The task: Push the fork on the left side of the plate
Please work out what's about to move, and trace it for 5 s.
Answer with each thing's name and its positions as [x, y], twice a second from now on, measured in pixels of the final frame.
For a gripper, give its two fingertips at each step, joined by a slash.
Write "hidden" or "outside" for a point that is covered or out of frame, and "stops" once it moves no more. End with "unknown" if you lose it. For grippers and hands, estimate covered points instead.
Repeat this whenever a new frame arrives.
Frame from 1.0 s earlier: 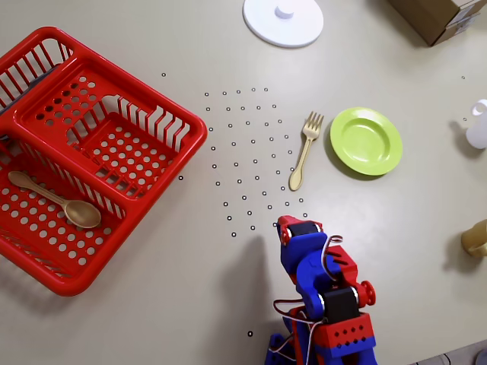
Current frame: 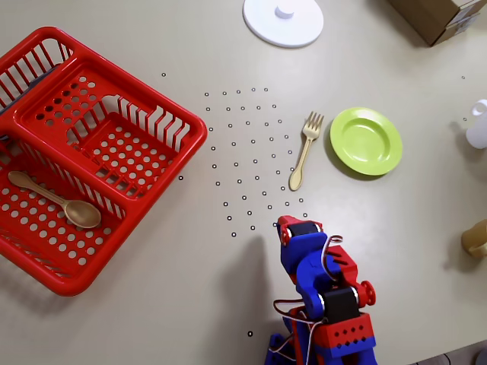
red and blue gripper: [281, 221]/[278, 225] [281, 221]/[278, 225] [282, 221]/[279, 225] [278, 184]/[275, 188] [274, 165]/[271, 169] [276, 167]/[273, 171] [282, 170]/[279, 173] [291, 168]/[288, 172] [301, 167]/[298, 171] [306, 165]/[303, 169] [312, 163]/[309, 167]

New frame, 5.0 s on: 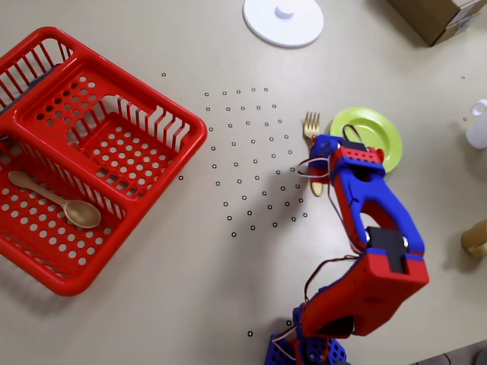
red and blue gripper: [311, 163]/[308, 167] [318, 160]/[315, 163] [317, 152]/[314, 156] [303, 143]/[299, 147] [286, 153]/[282, 156] [279, 162]/[275, 164] [279, 179]/[275, 182] [279, 206]/[275, 210] [279, 221]/[276, 225] stops

